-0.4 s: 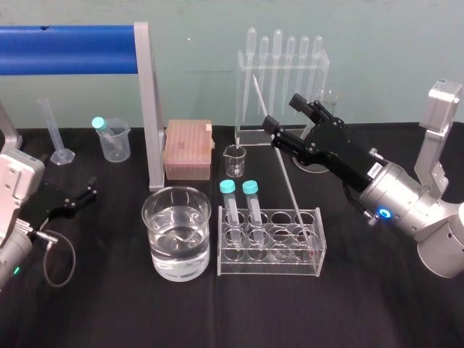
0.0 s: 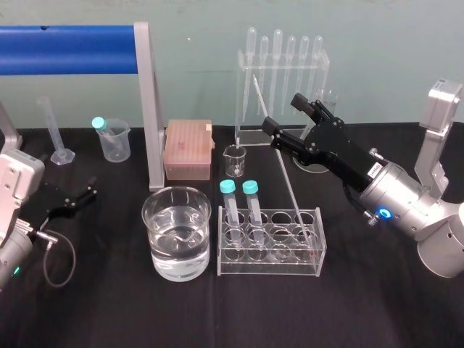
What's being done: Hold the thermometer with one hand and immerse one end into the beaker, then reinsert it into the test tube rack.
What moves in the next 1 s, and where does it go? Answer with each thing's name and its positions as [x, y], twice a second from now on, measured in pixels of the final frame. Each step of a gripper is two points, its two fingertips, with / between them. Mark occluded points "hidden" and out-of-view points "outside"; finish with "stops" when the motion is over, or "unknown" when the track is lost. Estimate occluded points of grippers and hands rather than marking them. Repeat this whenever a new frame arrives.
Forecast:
right gripper: [266, 123]/[296, 99] [289, 109]/[326, 87] [348, 130]/[393, 114]

